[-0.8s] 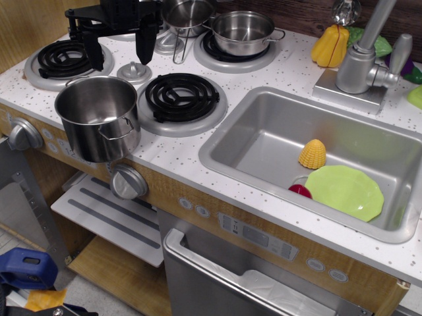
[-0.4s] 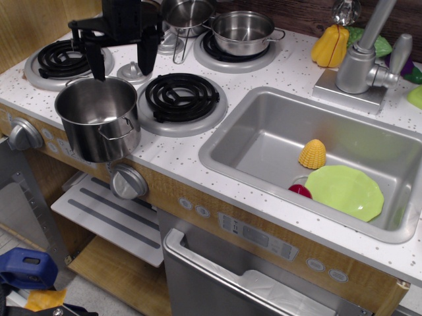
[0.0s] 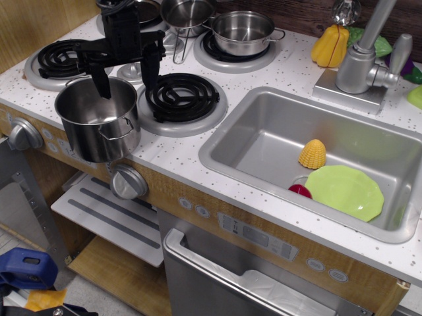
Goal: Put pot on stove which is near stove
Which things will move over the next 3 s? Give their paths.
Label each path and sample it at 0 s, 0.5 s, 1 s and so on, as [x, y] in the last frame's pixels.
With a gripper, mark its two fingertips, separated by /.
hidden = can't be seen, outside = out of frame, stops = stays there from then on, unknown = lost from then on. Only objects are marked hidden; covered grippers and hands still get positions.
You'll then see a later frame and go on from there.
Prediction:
tall stainless steel pot: [99, 118] [99, 118] [91, 118] [120, 84] [146, 79] [159, 78] [164, 77]
black robot gripper: [107, 99]/[150, 91] [121, 110]/[144, 106] [123, 107]/[134, 111] [152, 76]/[163, 80] [176, 71]/[187, 74] [189, 71]/[200, 74] [194, 70]/[207, 73]

